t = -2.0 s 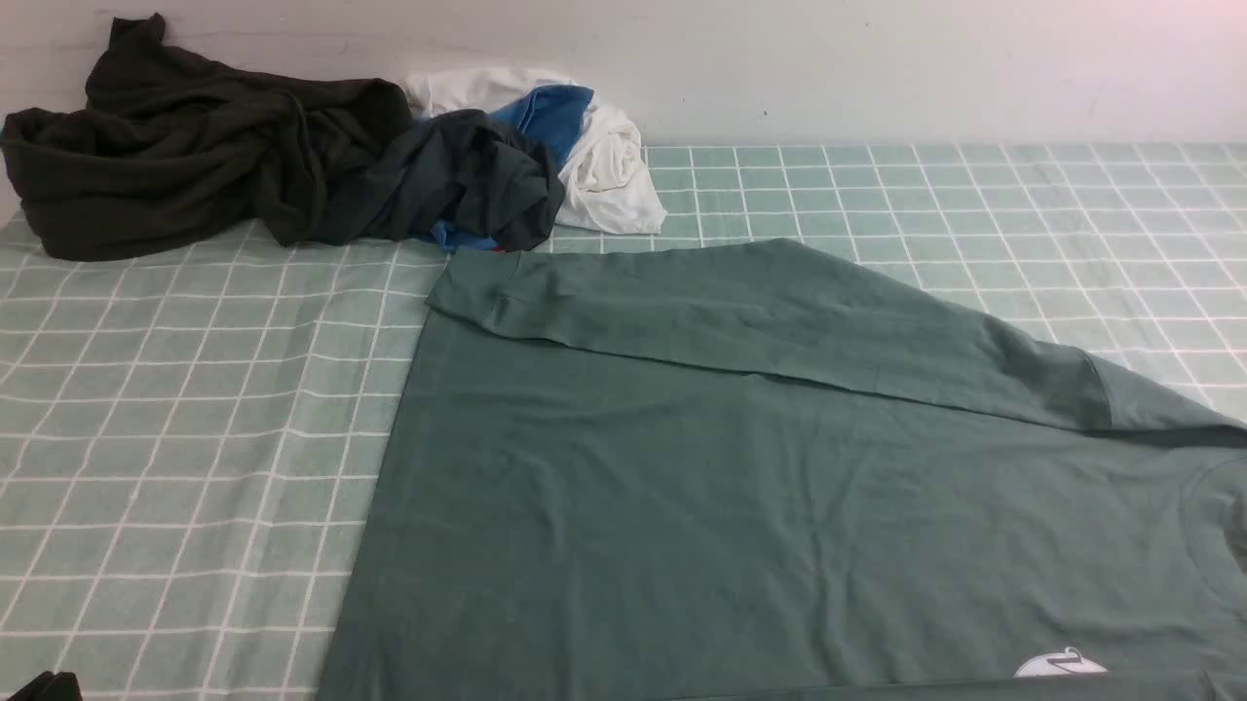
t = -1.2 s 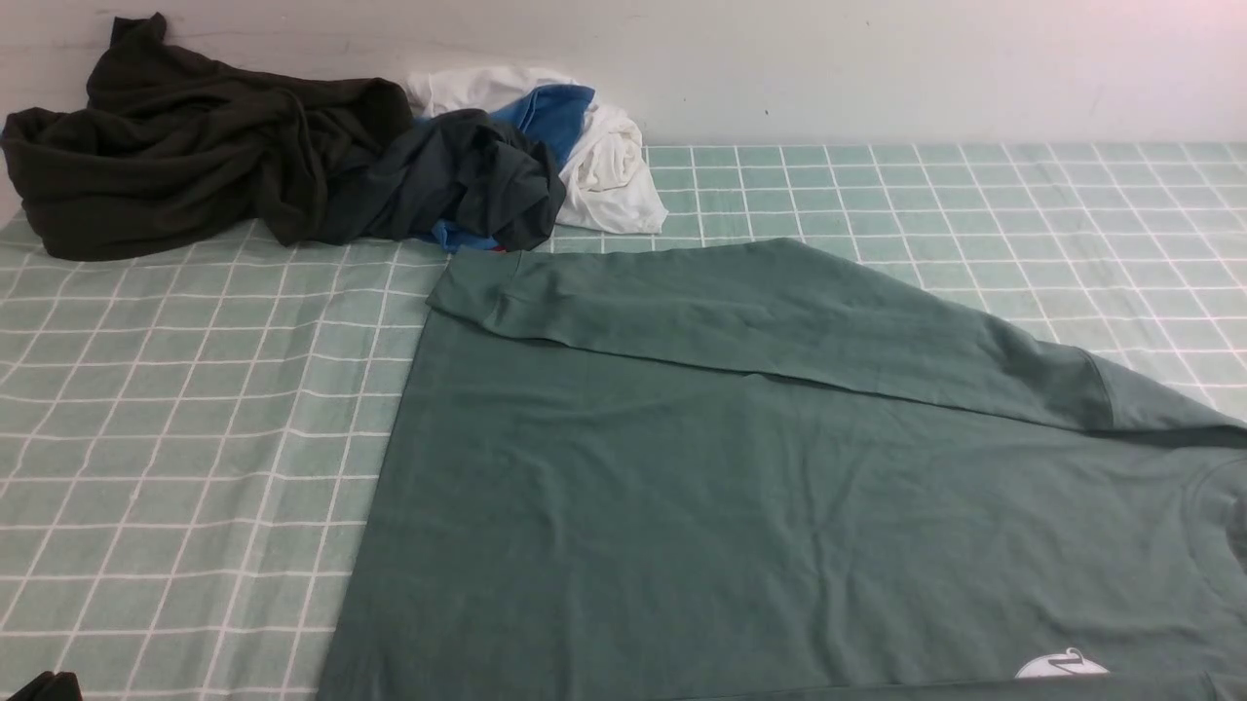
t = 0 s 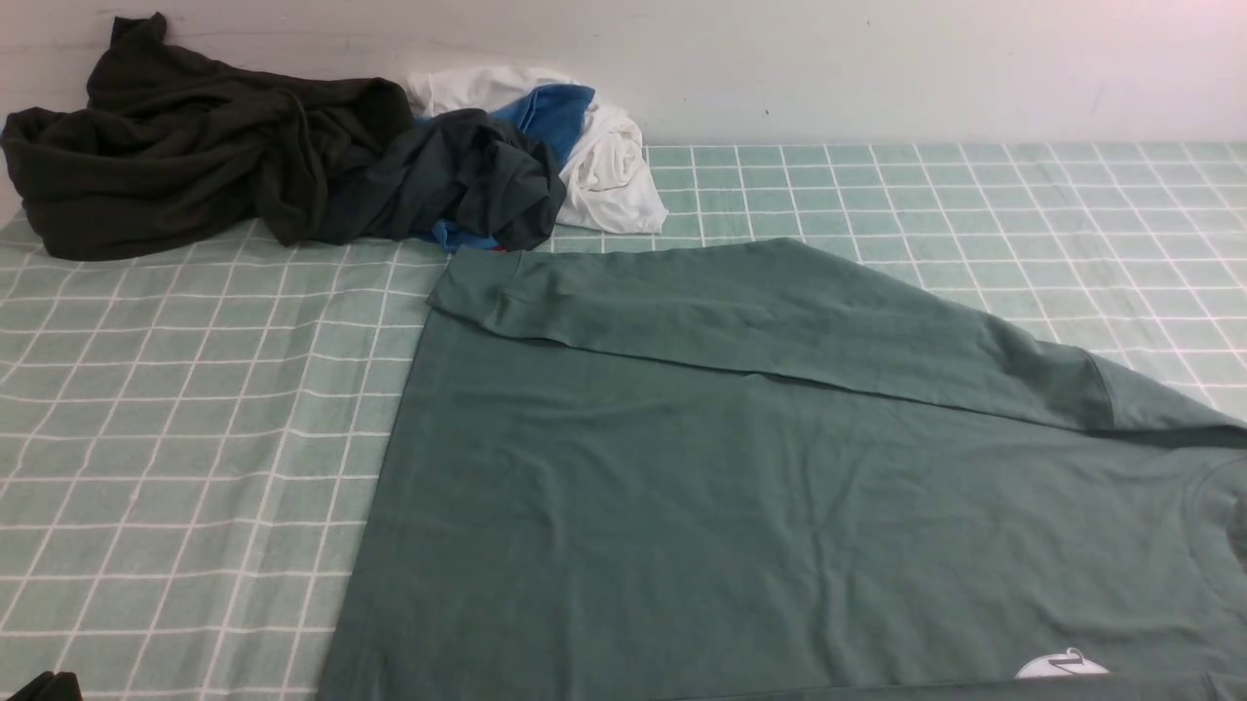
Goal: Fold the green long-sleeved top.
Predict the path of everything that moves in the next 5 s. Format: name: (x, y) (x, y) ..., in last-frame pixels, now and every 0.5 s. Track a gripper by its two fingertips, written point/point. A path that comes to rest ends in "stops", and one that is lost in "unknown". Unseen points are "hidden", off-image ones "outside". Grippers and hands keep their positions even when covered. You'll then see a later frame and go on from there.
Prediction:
robot's left gripper: outside (136, 687)/(137, 687) (140, 652)/(140, 652) (136, 546)/(136, 546) (250, 654)/(256, 661) outside outside (451, 524)/(452, 526) (512, 350)/(514, 351) (485, 377)/(499, 389) (423, 281)/(478, 296)
robot's right gripper: outside outside outside outside (1196, 605)/(1196, 605) outside (1121, 690)/(1121, 690) (1128, 679)/(1151, 669) (1119, 634)/(1192, 612) (1129, 619)/(1205, 599) (1105, 556)/(1180, 537)

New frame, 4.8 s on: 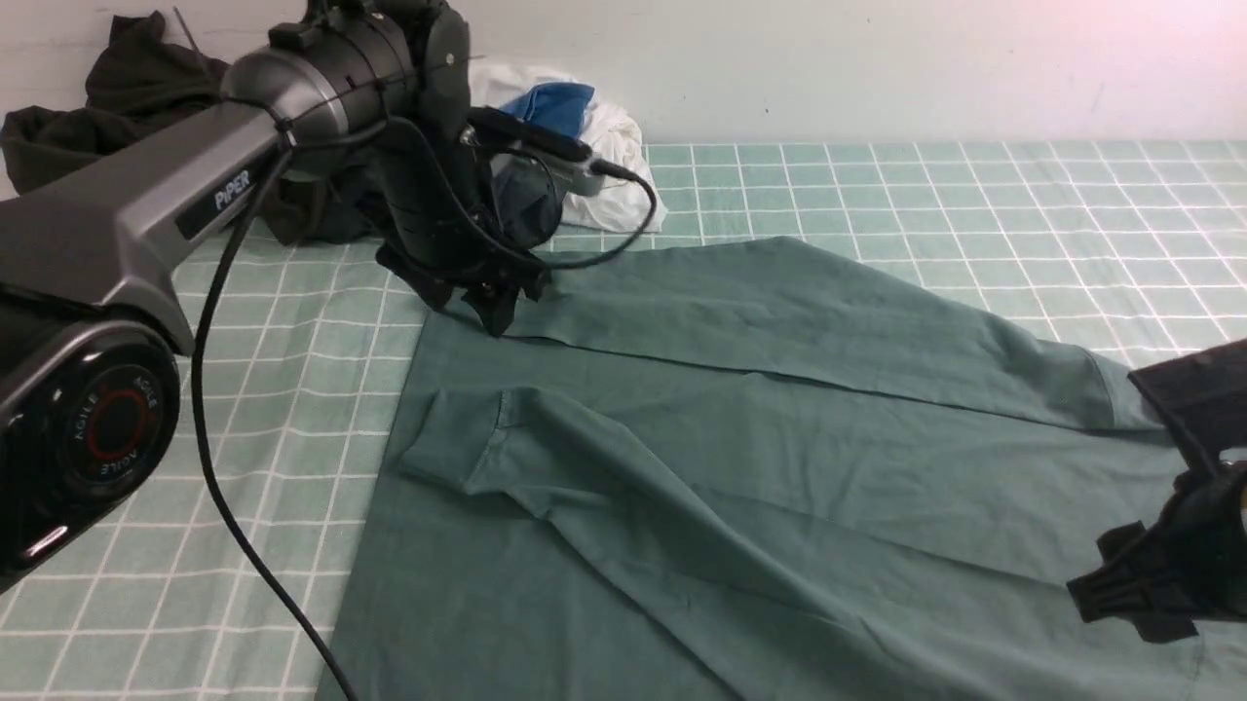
green long-sleeved top: (785, 506) (785, 506) (785, 506) (785, 506) (785, 506) (783, 510) (779, 522) (779, 532) stops
robot's left gripper: (446, 304)/(495, 328) (421, 296)/(474, 304) (451, 299)/(461, 300) (457, 246)/(461, 247) (458, 272)/(466, 274) (448, 243)/(451, 244) (404, 423)/(409, 424) (331, 686)/outside outside outside outside
robot's right gripper: (1119, 598)/(1195, 579) (1096, 543)/(1171, 525) (1089, 533)/(1163, 515) (1089, 533)/(1163, 515) (1085, 528)/(1158, 510) (1084, 528)/(1157, 509) (1128, 485)/(1209, 469) (1116, 669)/(1183, 622) outside/(1150, 686) outside/(1150, 685) outside

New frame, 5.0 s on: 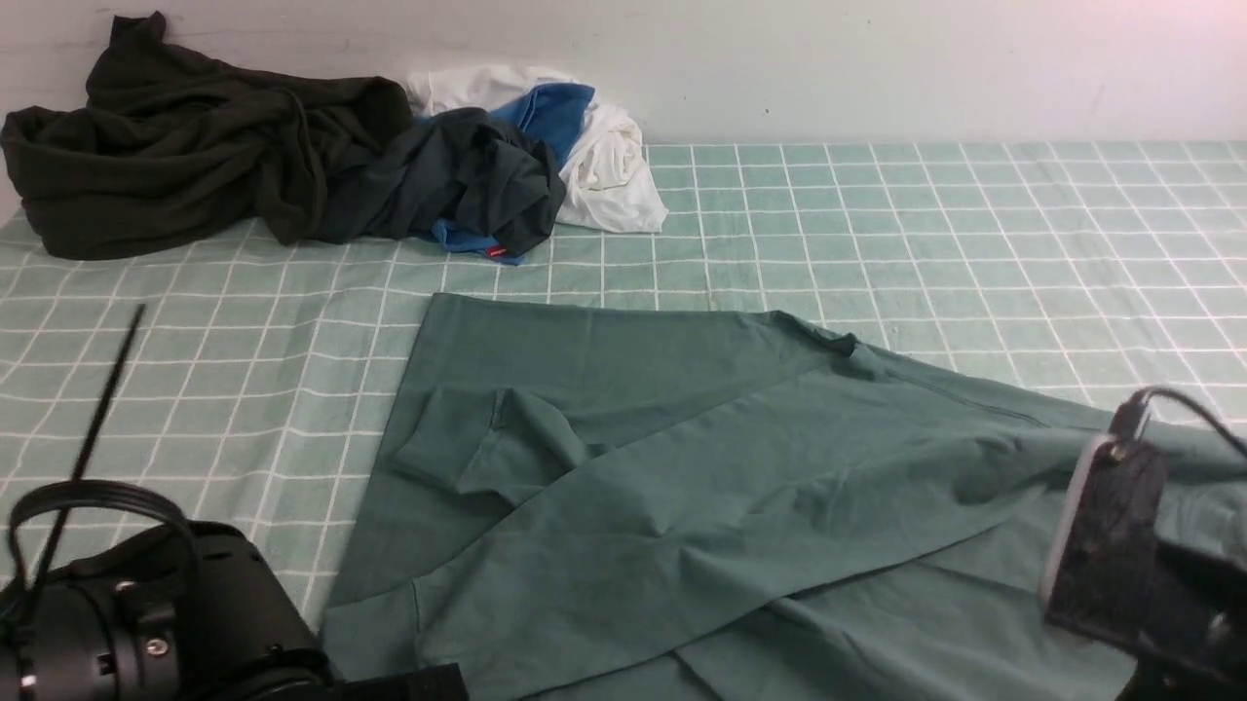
green long-sleeved top: (776, 534) (770, 538) (766, 541) (759, 506) (750, 462) (742, 419) stops
robot's left gripper: outside outside outside outside (303, 454)/(304, 456) (391, 258)/(393, 260) (384, 254)/(420, 281) (403, 242)/(426, 254) (401, 237)/(401, 237) (414, 472)/(414, 472) (413, 485)/(413, 485)
robot's right gripper: outside outside outside outside (1045, 423)/(1046, 420) (939, 329)/(940, 328) (924, 299)/(969, 280) (810, 364)/(858, 350) (860, 243)/(907, 240) (1156, 359)/(1219, 359) (1209, 504)/outside

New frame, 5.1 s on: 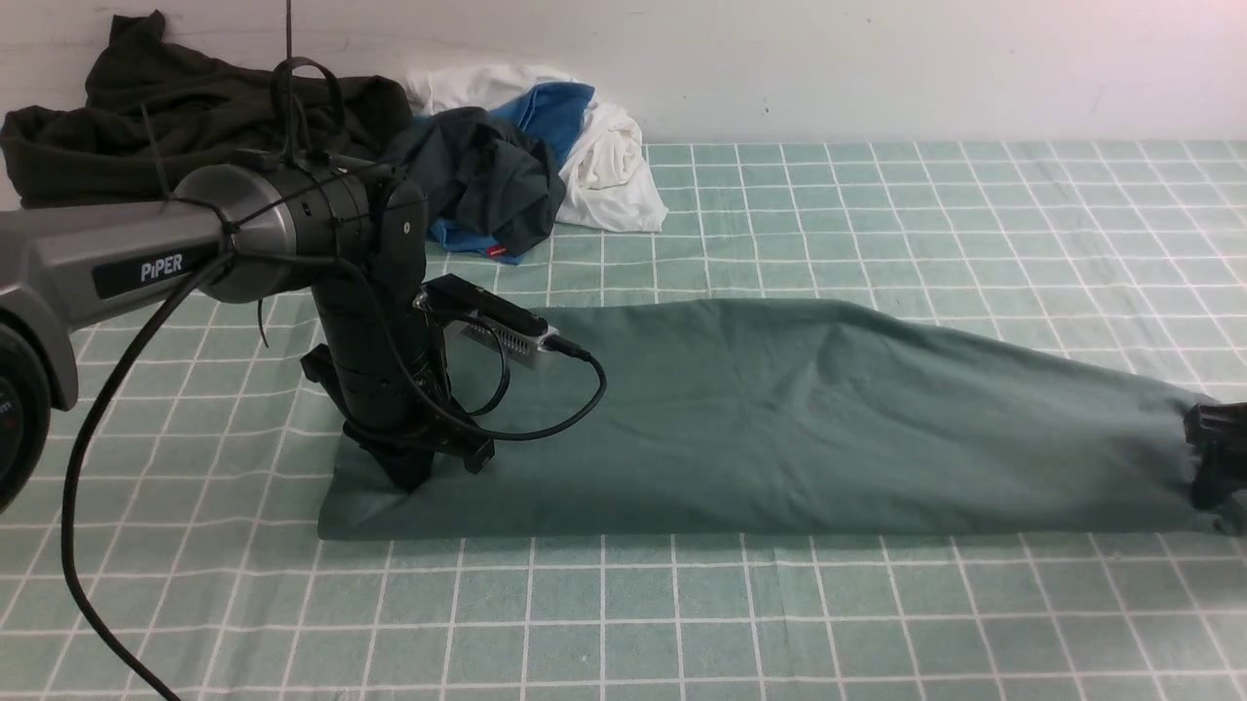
green long-sleeved top: (750, 425) (750, 425) (756, 403) (681, 404) (643, 422) (627, 428) stops
robot's left gripper: (413, 485)/(413, 485) (411, 483)/(411, 483) (298, 252)/(298, 252) outside outside outside stops
robot's right gripper: (1202, 504)/outside outside (1130, 185)/(1138, 183) (533, 309)/(539, 305) (462, 304)/(519, 267) (673, 275)/(696, 257) (990, 349)/(990, 349) (1005, 377)/(1005, 377) outside outside outside

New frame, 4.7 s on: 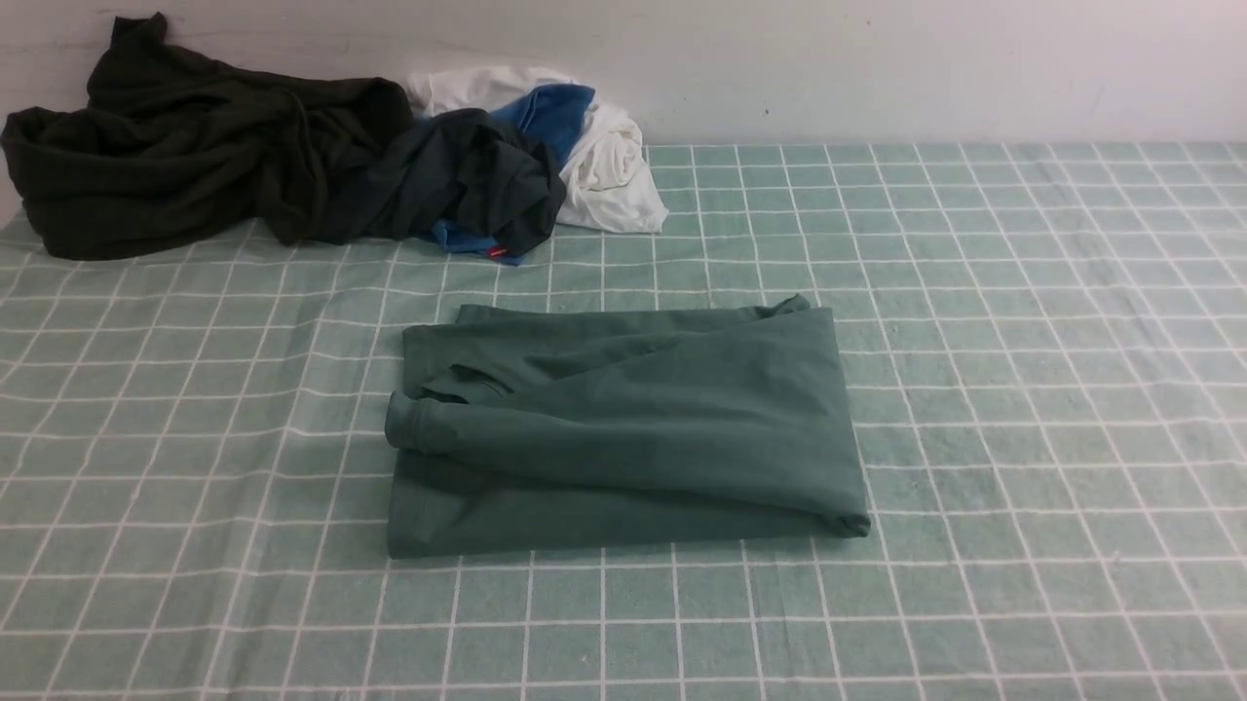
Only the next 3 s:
robot's left gripper: outside outside outside (30, 686)/(30, 686) outside stops

